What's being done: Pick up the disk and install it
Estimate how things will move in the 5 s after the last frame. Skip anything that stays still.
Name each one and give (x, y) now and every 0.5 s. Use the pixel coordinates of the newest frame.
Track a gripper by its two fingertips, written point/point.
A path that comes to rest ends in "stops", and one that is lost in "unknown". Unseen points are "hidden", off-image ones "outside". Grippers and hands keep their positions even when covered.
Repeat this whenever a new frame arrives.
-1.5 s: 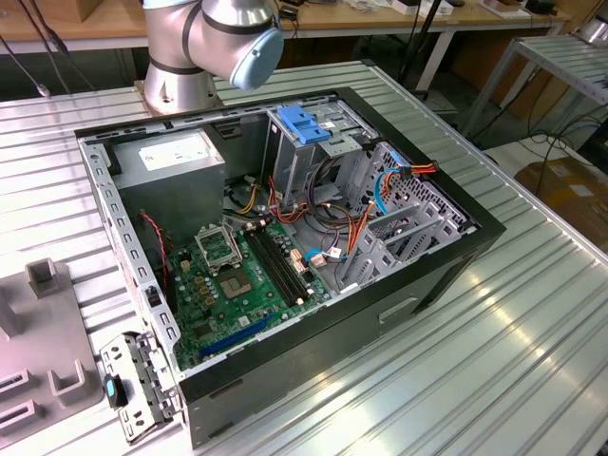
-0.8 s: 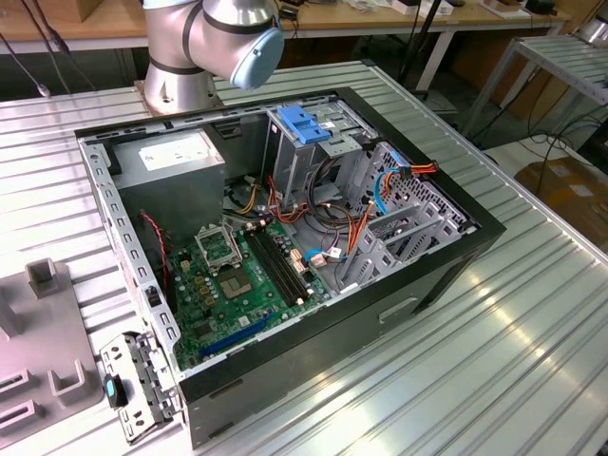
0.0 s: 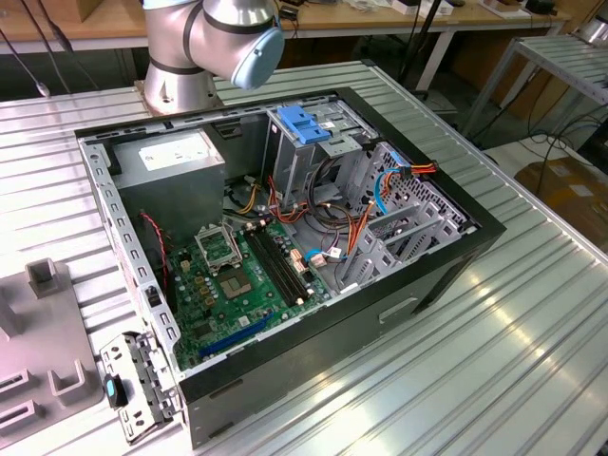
hard disk in blue caddy: hidden hidden (1, 165) (4, 157) (7, 147) (11, 134) (14, 123) (16, 112) (19, 105) (21, 98) (23, 96)

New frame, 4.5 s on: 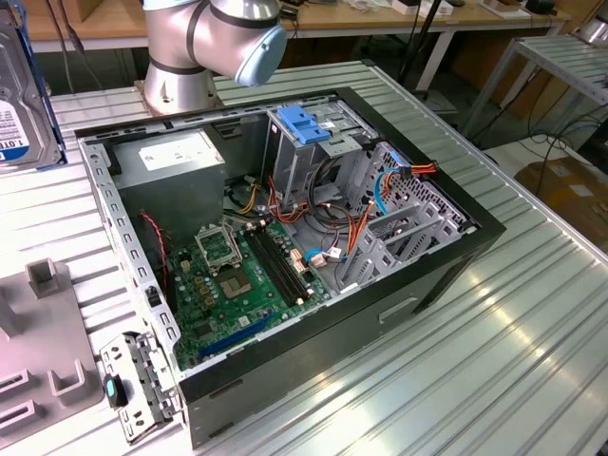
hard disk in blue caddy: (21, 98) (23, 96) (24, 94) (26, 91) (28, 89) (31, 88) (36, 89) (39, 91) (43, 94) (45, 96) (47, 98)

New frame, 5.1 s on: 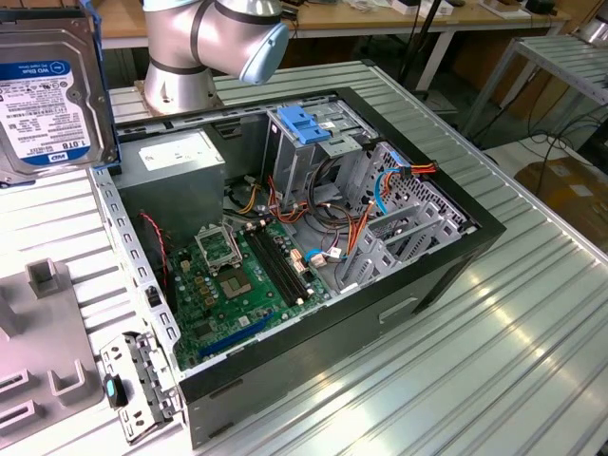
hard disk in blue caddy: (47, 98) (47, 98) (48, 98) (49, 98) (54, 97) (60, 96) (68, 95) (76, 94) (83, 93) (88, 92) (92, 92)
gripper: outside outside outside outside outside (3, 67)/(9, 86) (17, 65)/(23, 84) (29, 64)/(35, 83) (39, 63)/(46, 82) (49, 62)/(56, 80) (55, 62)/(62, 80)

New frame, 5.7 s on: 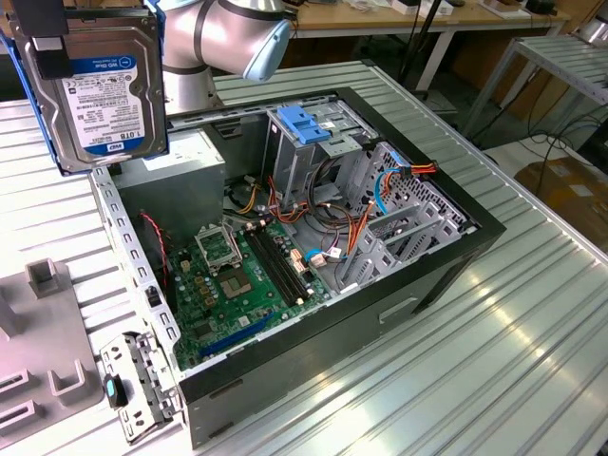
hard disk in blue caddy: (98, 91) (98, 91) (100, 94) (103, 95) (106, 95) (109, 96) (113, 98) (116, 99) (121, 99) (125, 98) (132, 97)
gripper: (57, 61)/(64, 80) (57, 62)/(64, 80) (58, 65)/(66, 83) (60, 66)/(67, 85) (65, 66)/(73, 84) (72, 65)/(80, 84) (73, 68)/(81, 87) (76, 71)/(85, 89) (83, 71)/(91, 89) (88, 71)/(96, 90) (95, 71)/(104, 89)

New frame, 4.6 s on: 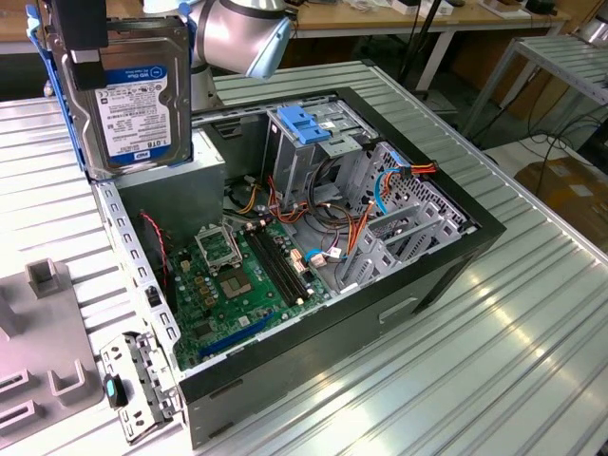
hard disk in blue caddy: (125, 98) (134, 97) (142, 97) (150, 96) (158, 95) (166, 94) (175, 93) (183, 92) (193, 91) (200, 90) (201, 90)
gripper: (89, 71)/(98, 90) (97, 71)/(106, 89) (105, 70)/(115, 89) (113, 70)/(122, 88) (125, 69)/(135, 87) (134, 68)/(144, 86) (144, 67)/(154, 84) (155, 66)/(165, 83) (166, 65)/(177, 82) (172, 65)/(183, 81) (172, 65)/(184, 81)

